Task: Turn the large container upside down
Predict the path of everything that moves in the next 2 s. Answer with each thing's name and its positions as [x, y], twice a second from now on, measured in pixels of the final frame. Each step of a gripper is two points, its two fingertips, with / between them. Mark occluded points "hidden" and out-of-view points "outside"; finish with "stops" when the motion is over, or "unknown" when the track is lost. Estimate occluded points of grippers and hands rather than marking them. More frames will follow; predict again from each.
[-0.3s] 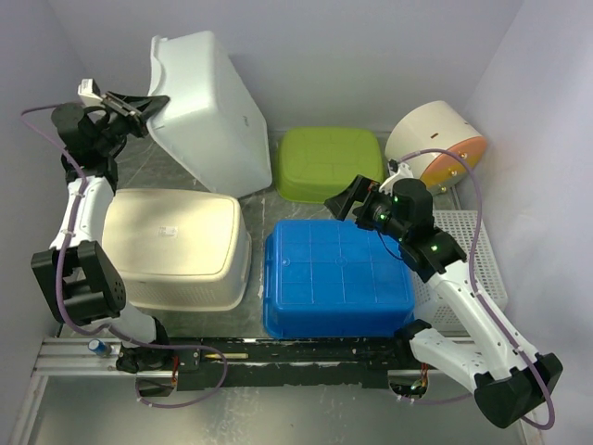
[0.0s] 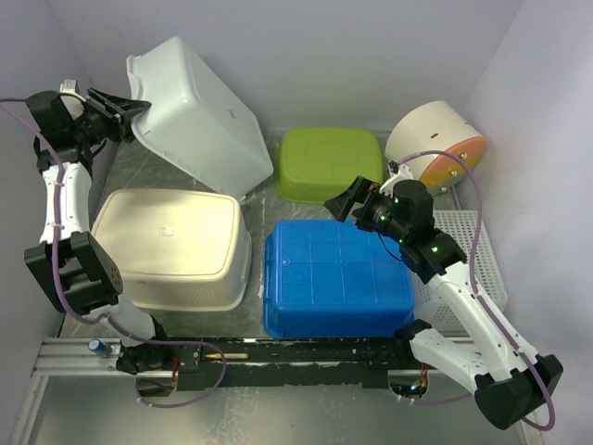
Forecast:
large white plastic tub: [197, 121] [204, 138] [192, 154] stops
robot's left gripper: [152, 121]/[152, 106] [136, 157]/[151, 134] [130, 142]/[159, 126] [200, 177]/[232, 180] [185, 207]/[218, 211]
robot's right gripper: [327, 202]/[353, 210] [324, 203]/[350, 211] [321, 205]/[346, 213] [335, 188]/[367, 197] [360, 186]/[396, 194]

